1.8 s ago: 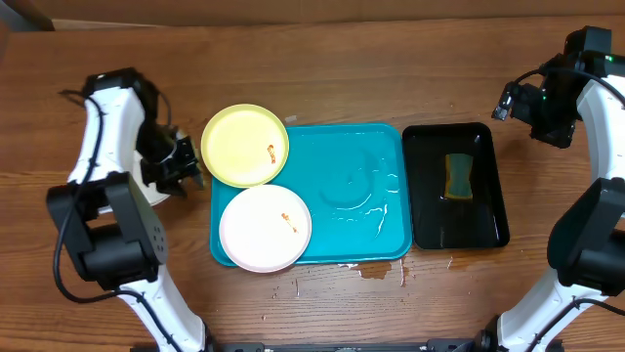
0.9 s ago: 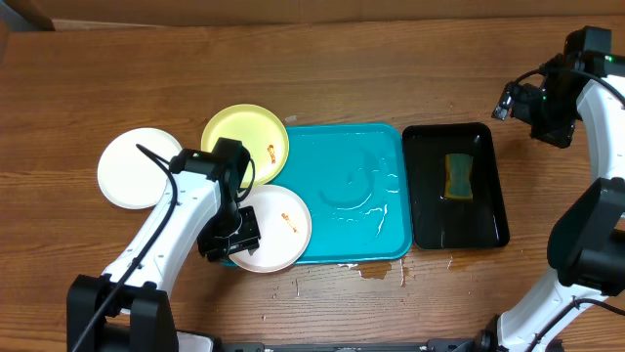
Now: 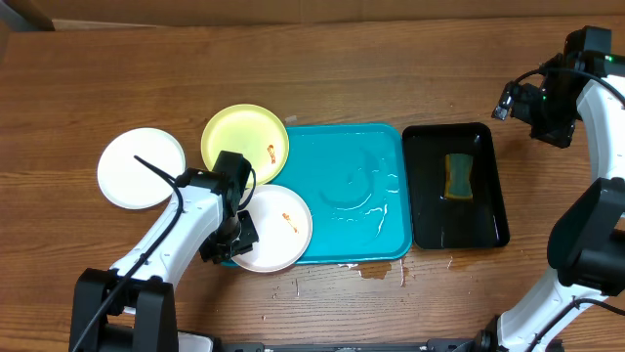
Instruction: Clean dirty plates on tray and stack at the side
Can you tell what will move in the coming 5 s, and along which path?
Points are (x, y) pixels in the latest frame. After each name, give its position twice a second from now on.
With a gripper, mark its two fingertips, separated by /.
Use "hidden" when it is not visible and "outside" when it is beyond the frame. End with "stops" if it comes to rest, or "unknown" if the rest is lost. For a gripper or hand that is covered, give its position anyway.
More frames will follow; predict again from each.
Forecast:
pale pink plate: (268, 228) (284, 220) (300, 212) (309, 208) (317, 204) (319, 204) (321, 204) (322, 204) (324, 204) stops
robot's left gripper: (227, 258)/(239, 253) (236, 256)/(244, 253) (259, 234)/(271, 230) (257, 230)/(279, 226) (270, 216)/(292, 213) (261, 199)/(279, 196) (270, 219)/(283, 218) (269, 219)/(282, 218) (278, 207)/(289, 206) (281, 196)/(291, 196) (284, 202)/(284, 202)

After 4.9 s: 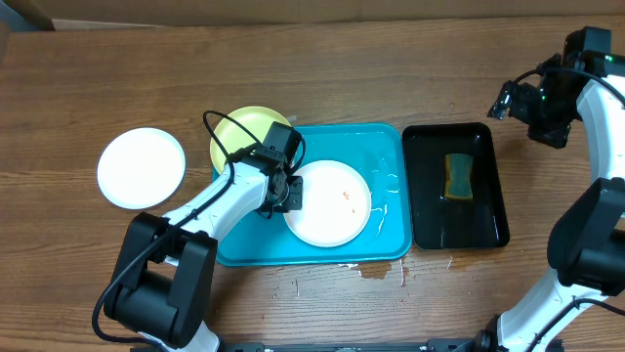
pale pink plate: (327, 203) (328, 197) (329, 191) stops
green and yellow sponge: (458, 177) (458, 177) (458, 177) (458, 179) (455, 181) (458, 179) (451, 178) (447, 182) (446, 189) (455, 177) (453, 174)
robot's right gripper: (488, 118)/(530, 138) (491, 141)/(519, 154) (448, 178)/(482, 185) (448, 204)/(455, 205) (439, 176)/(470, 180) (443, 167)/(467, 171) (437, 166)/(455, 169) (438, 175)/(446, 176) (443, 182)/(443, 182) (457, 167)/(457, 167) (456, 166)/(456, 166)

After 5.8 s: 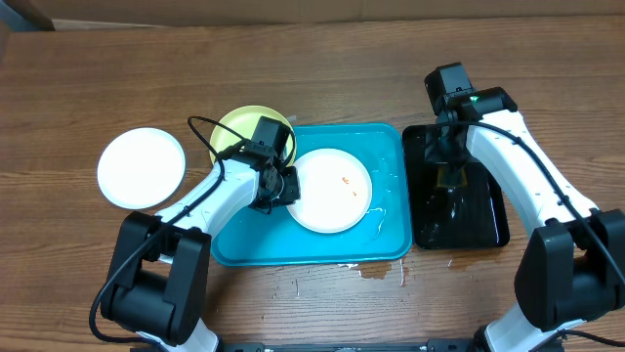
green and yellow sponge: (451, 171) (414, 167) (376, 162) (363, 176) (360, 187) (357, 198) (330, 174) (419, 153) (450, 173) stops
robot's right gripper: (452, 159)/(452, 159) (443, 154)/(443, 154) (373, 159)/(373, 159) (355, 163)/(355, 163) (359, 179)/(359, 179) (346, 194)/(346, 194) (327, 165)/(327, 165) (416, 141)/(416, 141) (451, 170)/(458, 171) (450, 129)/(493, 139) (478, 120)/(522, 134)

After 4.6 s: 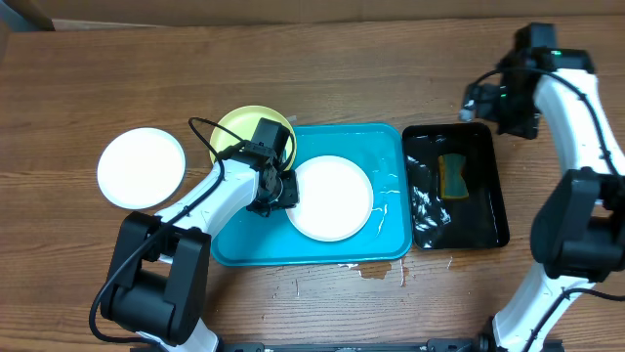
pale pink plate: (329, 198) (337, 199) (338, 193) (352, 170) (387, 146) (426, 149) (450, 149) (469, 152) (475, 151) (466, 144) (436, 143)
robot's left gripper: (278, 202)/(291, 200) (292, 205)/(297, 205) (291, 210)/(291, 210) (298, 161)/(298, 161) (335, 136)/(335, 136) (381, 142)/(381, 142) (403, 134)/(403, 134) (428, 139)/(428, 139) (434, 141)/(434, 141) (439, 133)/(439, 133) (422, 133)/(422, 133)
robot's right gripper: (462, 120)/(506, 132) (478, 120)/(522, 134) stops

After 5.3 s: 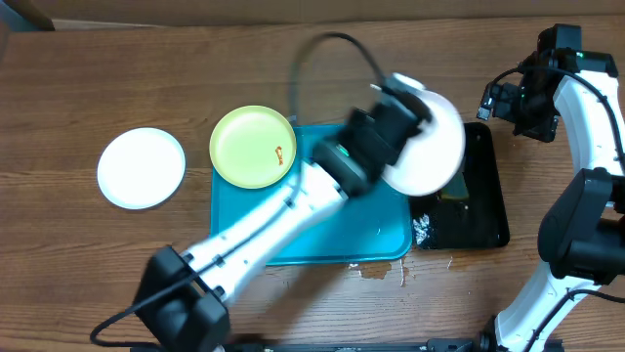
pale pink plate: (418, 143) (297, 144) (175, 145) (134, 156) (142, 167) stops
robot's left gripper: (374, 116)/(374, 116) (204, 120)/(204, 120) (98, 167)/(98, 167) (92, 189)/(97, 180) (120, 179)/(144, 147) (173, 159)/(203, 143) (193, 154)/(208, 148) (205, 152)/(216, 148) (208, 151)/(221, 148) stops

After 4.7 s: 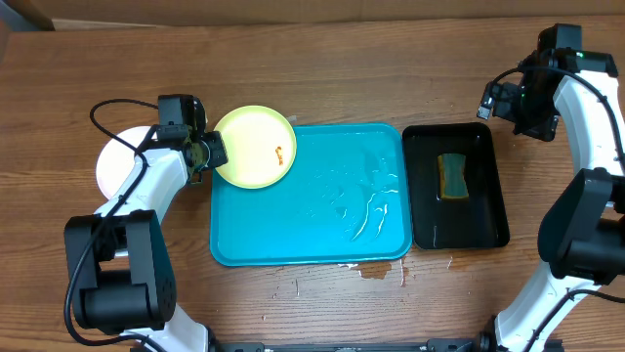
yellow plate: (253, 147) (256, 147) (260, 148) (276, 160) (300, 180) (300, 180) (300, 180) (304, 181) (309, 181) (308, 178) (307, 176)
robot's left gripper: (208, 153)/(216, 151) (211, 153)/(219, 150) (220, 156)/(220, 156) (238, 167)/(238, 167) (247, 183)/(276, 179) (248, 153)/(275, 153) (252, 152)/(278, 152) (265, 166)/(270, 167) (265, 196)/(273, 195) (262, 181)/(269, 180) (263, 182)/(267, 181)

